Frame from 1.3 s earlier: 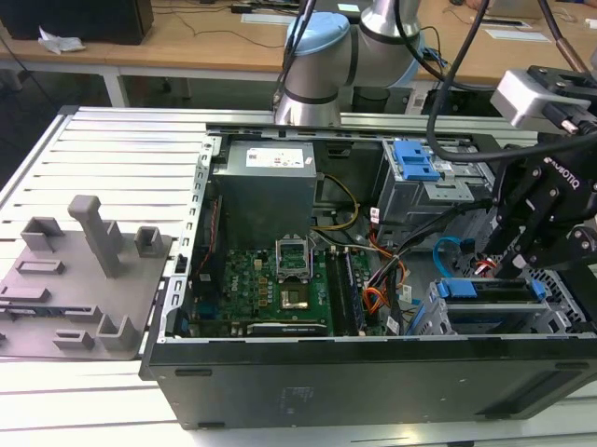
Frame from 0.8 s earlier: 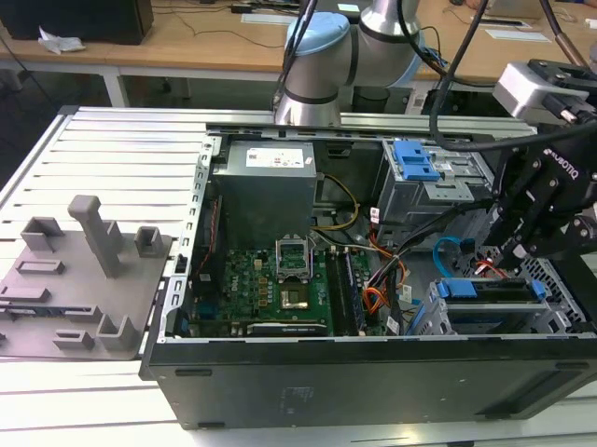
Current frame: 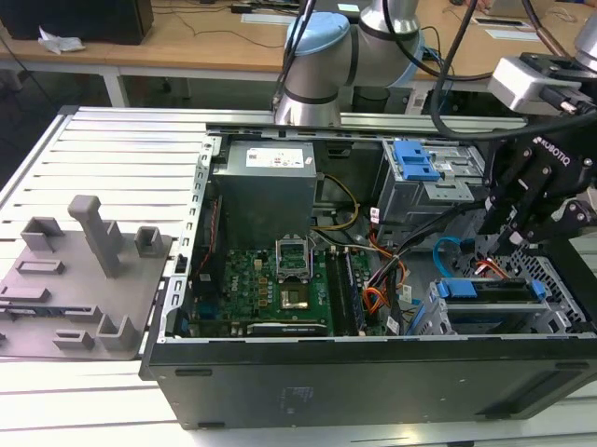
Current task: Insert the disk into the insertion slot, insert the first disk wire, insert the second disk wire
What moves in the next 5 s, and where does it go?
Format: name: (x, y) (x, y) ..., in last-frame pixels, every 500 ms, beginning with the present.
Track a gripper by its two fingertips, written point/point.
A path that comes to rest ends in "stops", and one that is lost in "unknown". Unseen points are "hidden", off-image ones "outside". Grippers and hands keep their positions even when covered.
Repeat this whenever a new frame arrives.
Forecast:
blue SATA cable: (451, 253) (451, 253) (451, 253) (451, 253) (451, 252) (451, 256) (453, 259) (460, 260) stops
gripper: (488, 230)/(502, 248) (484, 230)/(498, 248) (460, 235)/(473, 253) (460, 236)/(473, 254) (464, 243)/(467, 248) (466, 246)/(469, 250) (472, 258)/(475, 262) (485, 260)/(488, 264) (489, 262)/(492, 266) stops

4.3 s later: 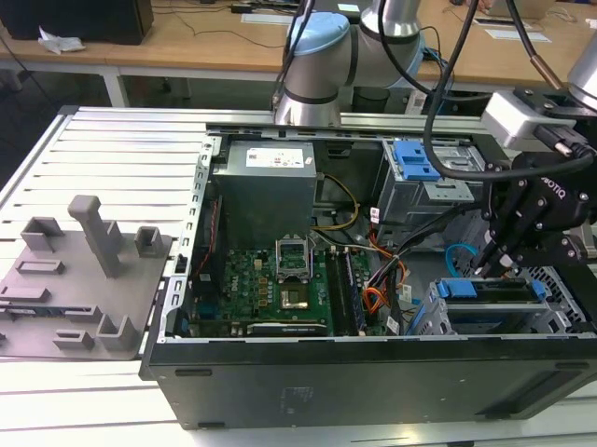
gripper: (489, 263)/(492, 268) (489, 264)/(492, 269) (492, 264)/(495, 268) (494, 267)/(497, 271) (496, 270)/(498, 274) (496, 274)/(498, 278) (494, 277)/(497, 282) (492, 275)/(498, 285) (500, 265)/(506, 276) (507, 264)/(507, 264) (504, 259)/(505, 260)

